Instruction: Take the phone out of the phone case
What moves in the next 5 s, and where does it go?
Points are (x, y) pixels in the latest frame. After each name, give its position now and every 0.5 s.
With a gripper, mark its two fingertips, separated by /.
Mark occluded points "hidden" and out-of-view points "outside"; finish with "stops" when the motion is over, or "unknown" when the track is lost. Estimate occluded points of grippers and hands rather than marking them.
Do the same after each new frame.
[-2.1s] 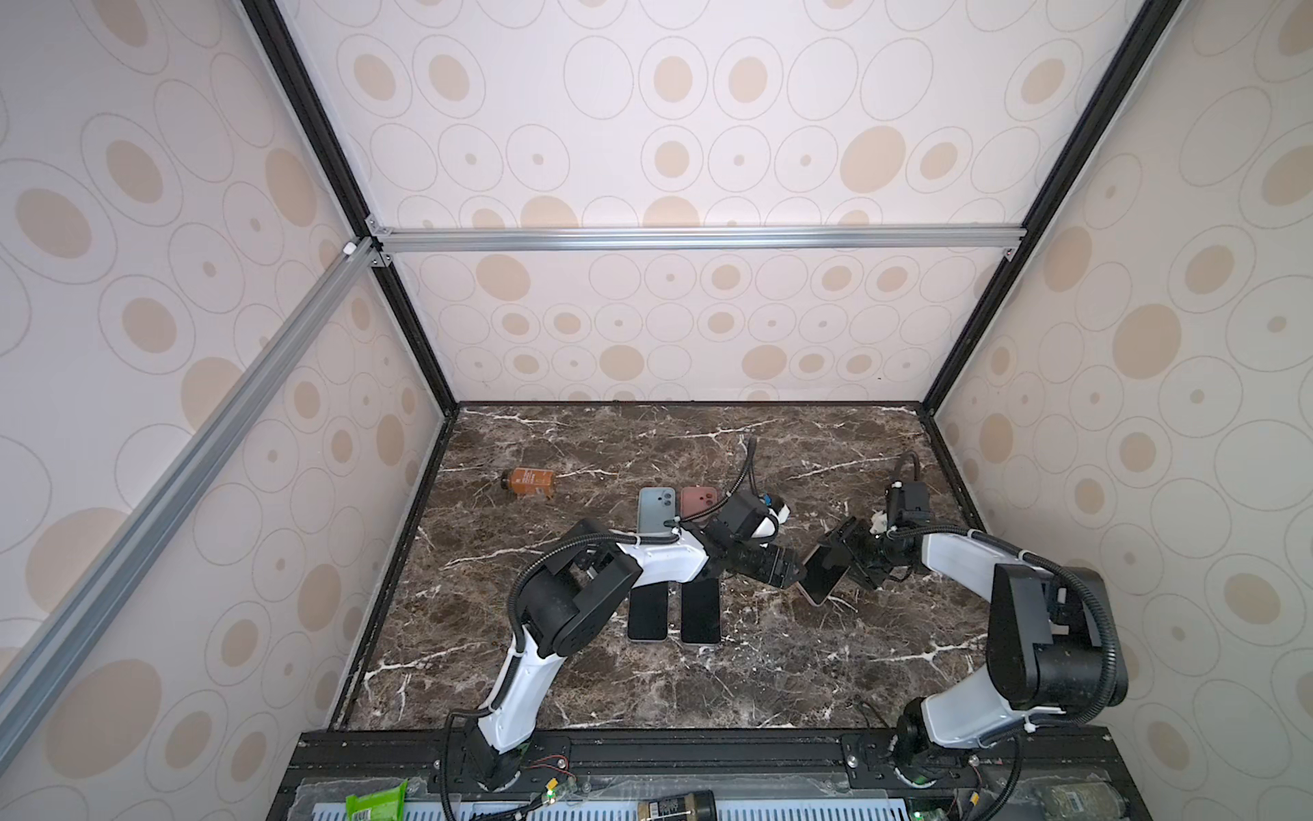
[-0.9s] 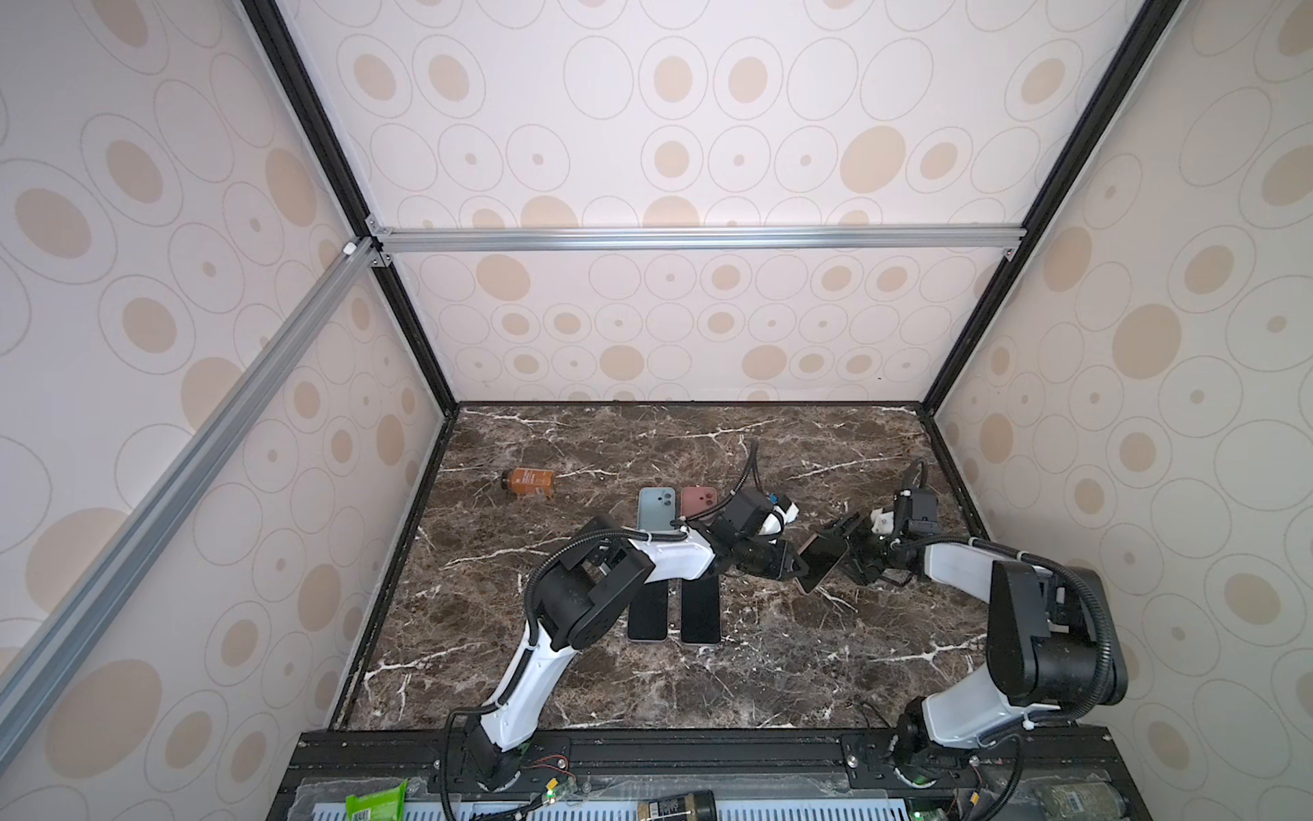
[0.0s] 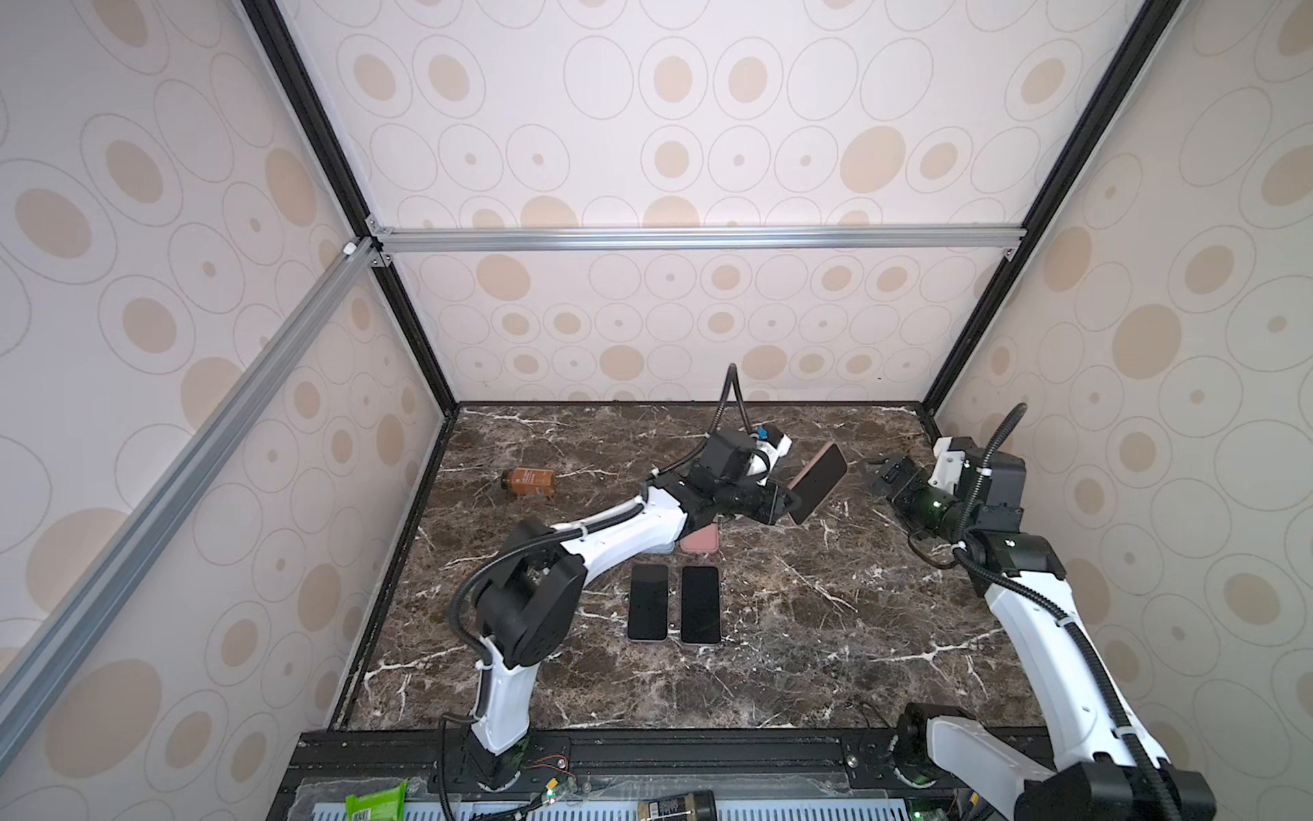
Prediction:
black-screen smartphone: (817, 482) (788, 437) (768, 445) (749, 454) (750, 465) (751, 476) (749, 478) (746, 475) (741, 472) stops
pink phone case: (814, 480) (786, 435) (767, 443) (749, 452) (749, 462) (749, 472) (747, 474) (743, 471) stops
robot's left gripper: (793, 499)/(797, 500) (763, 460)/(767, 462) (728, 467)/(732, 470) (719, 477)/(721, 481) (721, 494)/(723, 499) (721, 490)/(722, 496) (721, 489)/(722, 495) (719, 486)/(720, 492) (714, 484)/(716, 490) stops
robot's right gripper: (861, 463)/(889, 497) (846, 442)/(875, 453) (810, 443)/(835, 426) (798, 435)/(811, 408) (791, 458)/(792, 428) (786, 465)/(782, 438) (776, 464)/(771, 443) (771, 461)/(768, 444) (765, 458)/(762, 443) (759, 456)/(758, 444) (755, 448)/(755, 442)

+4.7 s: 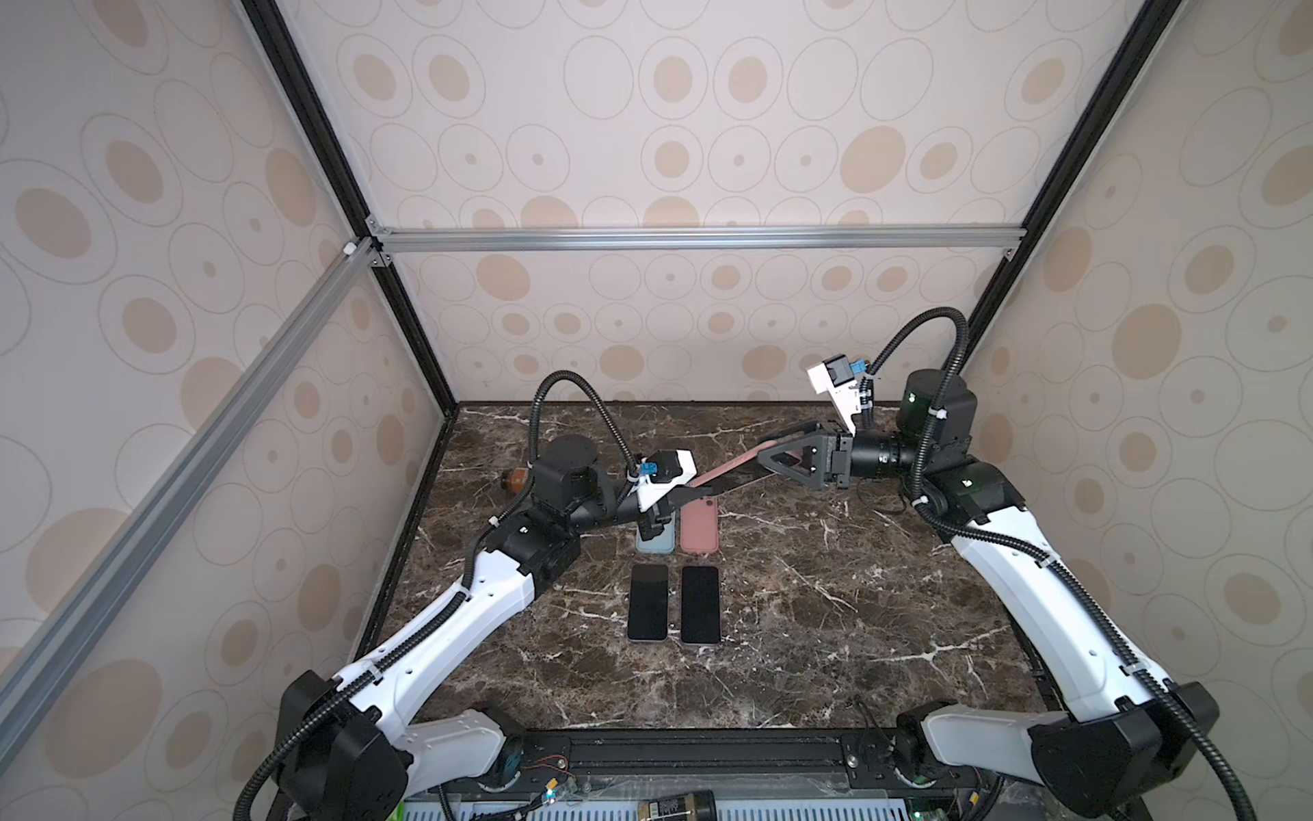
black-screen smartphone: (736, 470) (734, 472) (732, 463) (732, 428) (745, 403) (755, 404) (758, 407) (759, 409) (757, 412) (765, 417) (769, 428)
pink phone case: (734, 466) (733, 468) (732, 459) (732, 427) (745, 403) (755, 404) (758, 407) (759, 409) (757, 410) (765, 415) (770, 426)
robot's left gripper: (709, 482)/(710, 488) (705, 481)/(707, 487) (702, 474)/(704, 480) (699, 465)/(702, 470) (720, 437)/(722, 440) (729, 440)/(729, 444) (729, 444)/(729, 449) (730, 448)/(730, 453) (732, 450)/(732, 454) (734, 438)/(735, 455) (705, 398)/(723, 427)
robot's right gripper: (758, 454)/(758, 444) (754, 448)/(754, 443) (755, 431)/(757, 428) (794, 426)/(813, 403) (770, 444)/(781, 412) (757, 467)/(760, 426) (749, 469)/(749, 435) (745, 469)/(745, 446) (744, 463)/(745, 451) (749, 461)/(750, 455) (762, 472)/(765, 467)

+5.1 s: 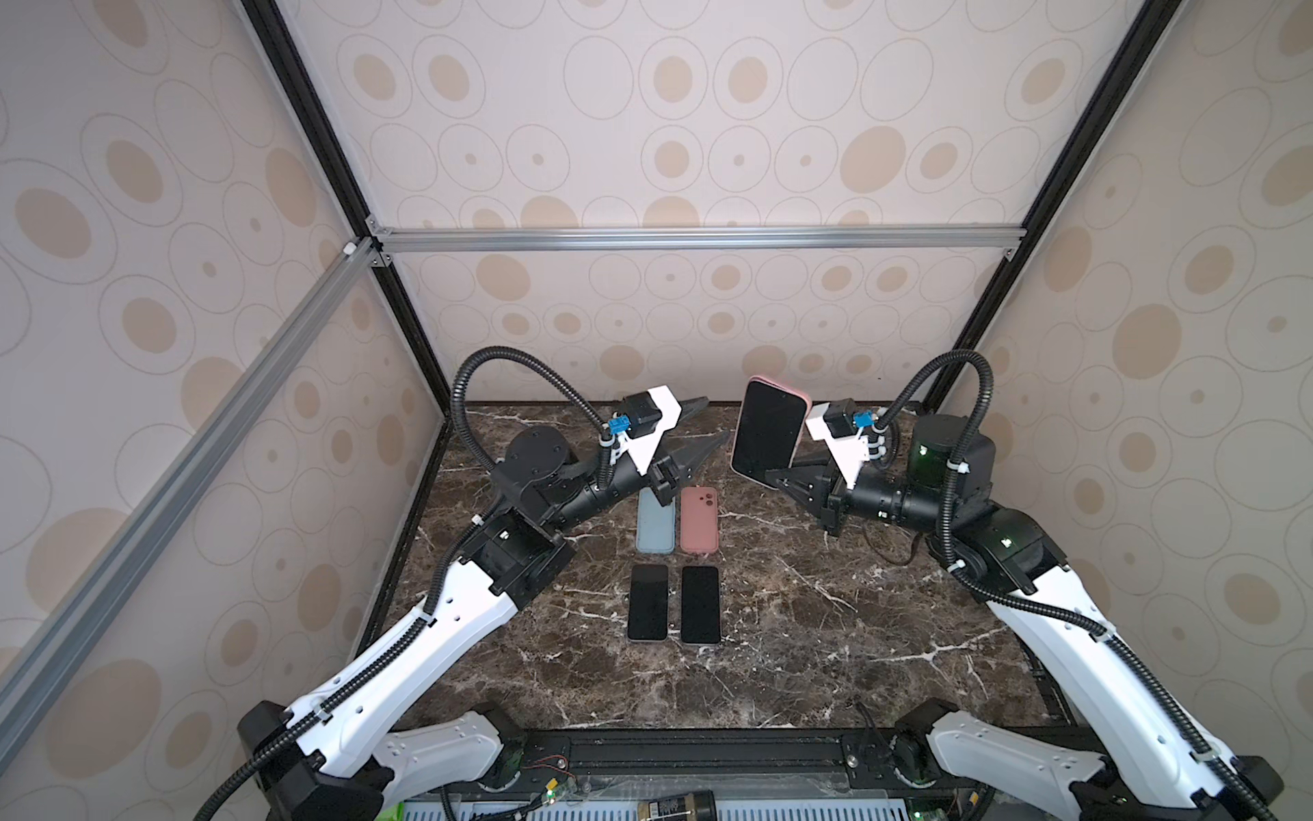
black-screen smartphone: (769, 431) (758, 443) (747, 456) (746, 458) (745, 459) (746, 461) (753, 467) (757, 478) (750, 486) (736, 495) (729, 495)
pink phone case: (771, 429) (760, 438) (749, 447) (748, 448) (747, 449) (748, 449) (755, 456) (760, 468) (752, 475) (738, 482) (732, 482)
robot's left gripper: (709, 403)/(728, 431) (716, 414)/(733, 439) (712, 417)/(729, 441) (714, 420)/(726, 436) (714, 423)/(724, 436) (722, 420)/(732, 436) (729, 427)/(735, 441) (733, 441)/(737, 456) (735, 449)/(739, 467) (735, 471)/(735, 491) (732, 467)/(732, 489)
robot's right gripper: (768, 473)/(771, 468) (755, 493)/(759, 487) (758, 487)/(762, 481) (758, 487)/(762, 481) (755, 490)/(759, 484) (755, 492)/(759, 486) (765, 496)/(769, 490) (769, 510)/(773, 504) (763, 517)/(766, 510) (760, 526)/(762, 519) (743, 524)/(744, 517)

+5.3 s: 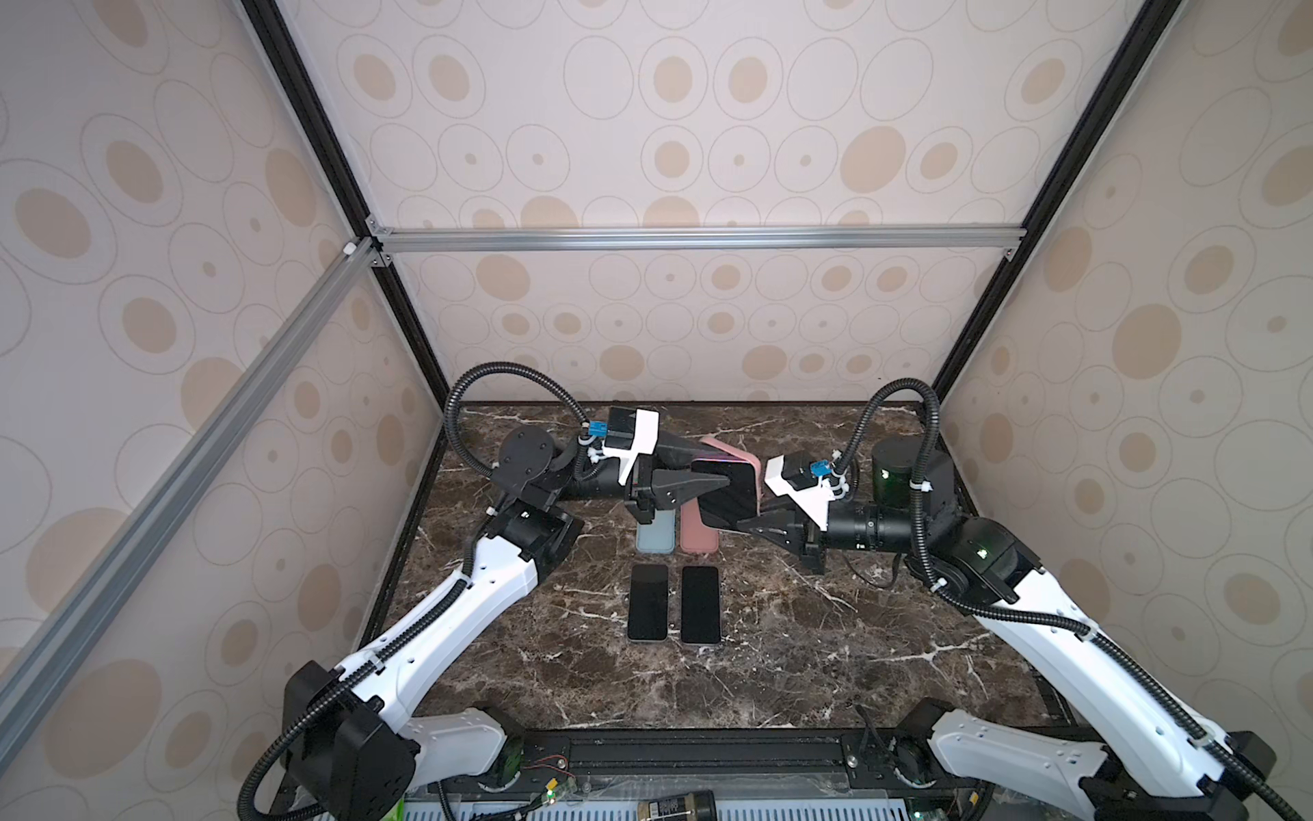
pink phone case: (728, 480) (734, 480) (735, 482) (726, 475) (718, 476) (717, 490) (720, 499) (724, 504) (724, 507) (728, 507) (751, 501)
robot's left gripper: (731, 464)/(730, 484) (735, 474)/(734, 490) (736, 493)/(735, 498) (727, 479)/(728, 484) (712, 474)/(713, 478) (734, 508)/(734, 512) (734, 513)/(734, 518) (731, 516)/(731, 521) (728, 521)/(728, 526) (729, 520)/(730, 524) (732, 510)/(732, 515)
robot's right gripper: (740, 520)/(742, 513) (766, 517)/(768, 510) (767, 519)/(768, 511) (770, 512)/(778, 482) (761, 471)/(777, 444) (745, 484)/(757, 458) (736, 493)/(747, 470) (735, 495)/(745, 474) (731, 501)/(739, 482) (729, 500)/(734, 490) (749, 477)/(753, 473)

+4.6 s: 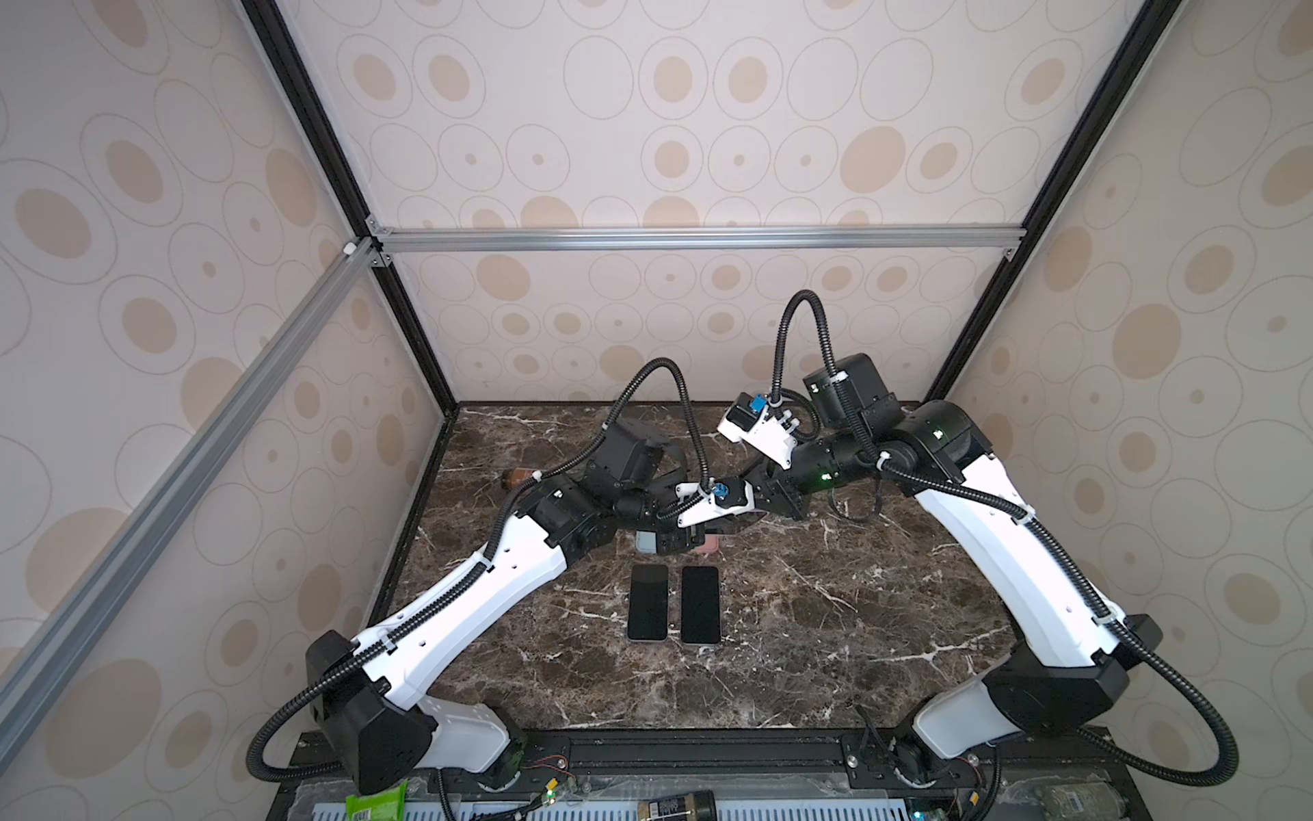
black-screen smartphone: (720, 517) (725, 516) (731, 518) (741, 525) (739, 521) (753, 538) (755, 566) (757, 589) (759, 595) stops
pink phone case: (728, 507) (757, 499) (787, 493) (820, 496) (824, 513) (821, 532) (823, 558) (817, 581) (808, 583) stops
robot's left gripper: (730, 518)/(730, 522) (732, 507)/(733, 512) (742, 514)/(743, 519) (746, 518)/(748, 521) (741, 504)/(744, 505) (752, 529)/(755, 529) (753, 558)/(756, 558) (755, 580)/(758, 580) stops
robot's right gripper: (731, 499)/(735, 489) (757, 474)/(761, 471) (802, 471)/(807, 469) (835, 472)/(841, 471) (843, 489)/(848, 490) (838, 508)/(843, 508) (839, 533)/(844, 532) (833, 553)/(837, 553) (825, 556)/(829, 556) (823, 562)/(827, 562) (823, 566)/(827, 566)

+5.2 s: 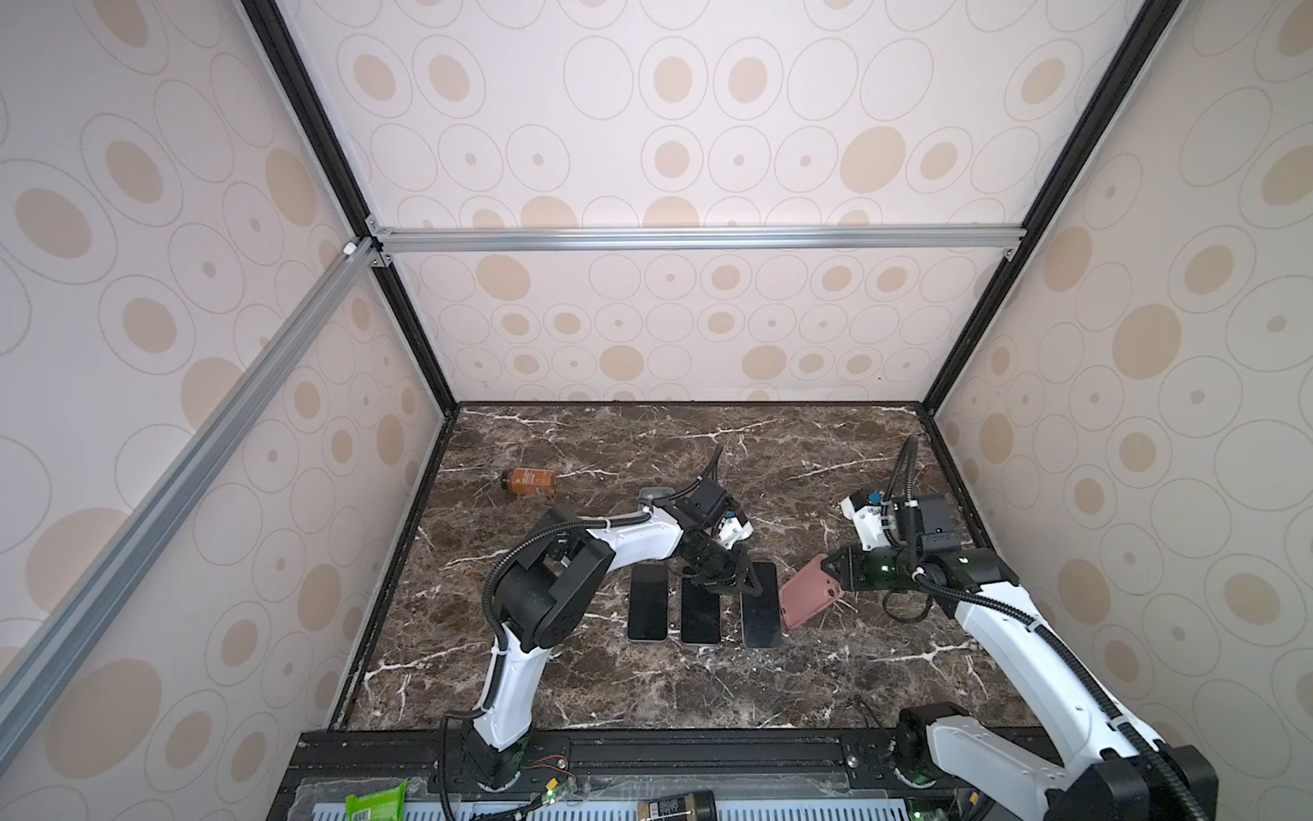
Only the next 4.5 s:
pink phone case: (808, 593) (810, 591) (812, 590) (812, 563) (791, 528) (773, 532) (772, 530) (765, 504) (751, 453) (755, 447)
robot's left gripper: (749, 595)/(761, 593) (745, 600)/(758, 598) (746, 589)/(760, 587) (764, 486)/(783, 494) (739, 471)/(763, 501) (749, 499)/(761, 523) (758, 520)/(760, 526) (756, 503)/(757, 505) (735, 453)/(737, 454) (741, 449)/(743, 450)
robot's right gripper: (824, 565)/(828, 565) (825, 563)/(829, 563) (826, 564)/(830, 564) (841, 520)/(845, 519) (814, 501)/(816, 499) (800, 500)/(801, 498) (800, 501)/(800, 499) (809, 487)/(816, 482) (809, 464)/(827, 462) (772, 458)/(788, 457)

